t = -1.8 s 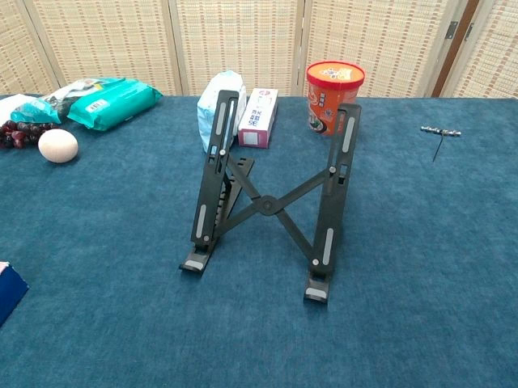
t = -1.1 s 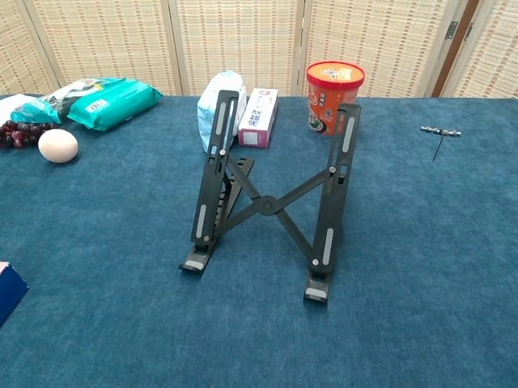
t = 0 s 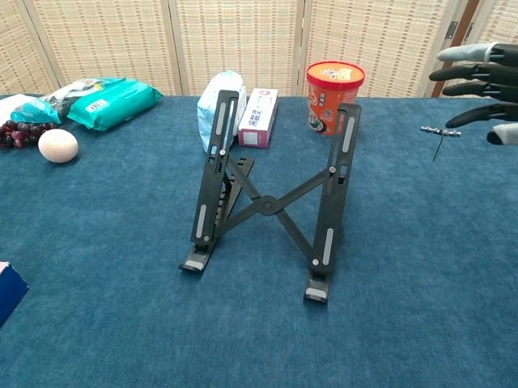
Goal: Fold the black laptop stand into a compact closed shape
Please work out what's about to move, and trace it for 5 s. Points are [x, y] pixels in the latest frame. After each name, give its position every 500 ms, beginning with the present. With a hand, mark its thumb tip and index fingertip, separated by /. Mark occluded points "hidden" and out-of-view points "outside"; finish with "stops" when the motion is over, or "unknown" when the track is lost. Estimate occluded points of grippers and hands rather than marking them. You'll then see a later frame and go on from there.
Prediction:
black folding laptop stand: [271, 196] [271, 196] [271, 196] [262, 197] [253, 204] [250, 208] [248, 210] [248, 211] [246, 214] stops
right robot hand: [490, 137]/[439, 56] [412, 118]/[381, 57] [368, 115]/[342, 65] [363, 106]/[319, 55] [369, 129]/[286, 49] [368, 150]/[287, 63] [361, 172]/[294, 88] [344, 210]/[285, 133] [336, 243]/[282, 166] [343, 246]/[289, 165] [398, 210]/[330, 119]

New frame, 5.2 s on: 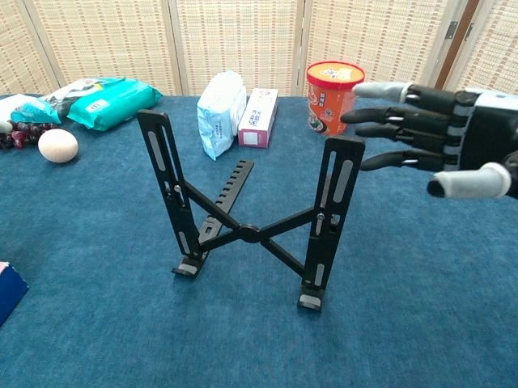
black folding laptop stand: [250, 215] [250, 215] [250, 215] [250, 215] [248, 217] [247, 219] [247, 219] [247, 219] [251, 212] [258, 211] [260, 229]
left robot hand: [0, 214]/[10, 127] [59, 209]/[103, 129] [121, 188]/[171, 128] [152, 200]/[209, 146] [159, 214]/[219, 162] [158, 216]/[217, 163] [146, 195]/[198, 137] [111, 177]/[158, 112] [98, 171]/[145, 102] [99, 174]/[145, 104] [109, 190]/[156, 119]
right robot hand: [431, 187]/[355, 90] [503, 112]/[422, 18] [516, 101]/[452, 8] [516, 109]/[464, 19] [516, 111]/[474, 19] [516, 119]/[466, 28] [492, 154]/[419, 58] [365, 216]/[315, 116] [314, 189]/[293, 110] [341, 148]/[342, 85] [381, 134]/[367, 47]

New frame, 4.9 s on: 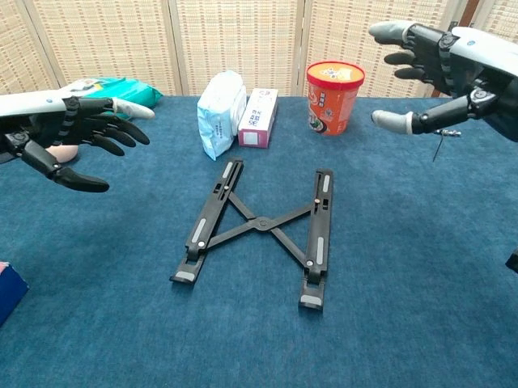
left robot hand: [106, 187]/[152, 115] [123, 202]/[169, 134] [159, 217]/[206, 148] [179, 222]/[222, 154] [190, 224]/[229, 156] [194, 223]/[231, 154] [192, 222]/[226, 156] [195, 222]/[225, 154] [203, 219]/[230, 154] [206, 220]/[231, 155] [193, 223]/[220, 156]
right robot hand: [375, 117]/[372, 31] [407, 202]/[351, 112] [393, 230]/[329, 146] [371, 238]/[316, 154] [346, 247]/[296, 165] [336, 247]/[288, 167] [331, 245]/[284, 164] [325, 240]/[284, 156] [315, 234]/[279, 148] [309, 231]/[275, 147] [310, 233]/[276, 148]

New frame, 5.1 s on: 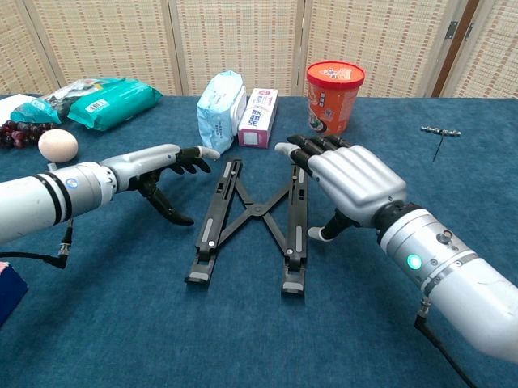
black folding laptop stand: [255, 221] [257, 223] [257, 223] [255, 223] [255, 224] [255, 224] [253, 223] [246, 219] [236, 217] [232, 217] [231, 220]
left robot hand: [191, 223]/[218, 156] [203, 226]/[230, 159] [210, 230]/[237, 162] [197, 219]/[223, 148] [157, 193]/[182, 117] [122, 183]/[144, 105] [108, 181]/[126, 104] [105, 178]/[122, 101] [102, 179]/[121, 101] [104, 180]/[124, 103] [95, 178]/[115, 98]
right robot hand: [310, 233]/[277, 148] [313, 238]/[278, 154] [303, 234]/[269, 150] [305, 232]/[263, 150] [316, 236]/[249, 165] [306, 252]/[217, 208] [299, 249]/[211, 216] [285, 246]/[200, 215] [260, 238]/[186, 202] [249, 234]/[180, 197] [262, 205]/[194, 153]

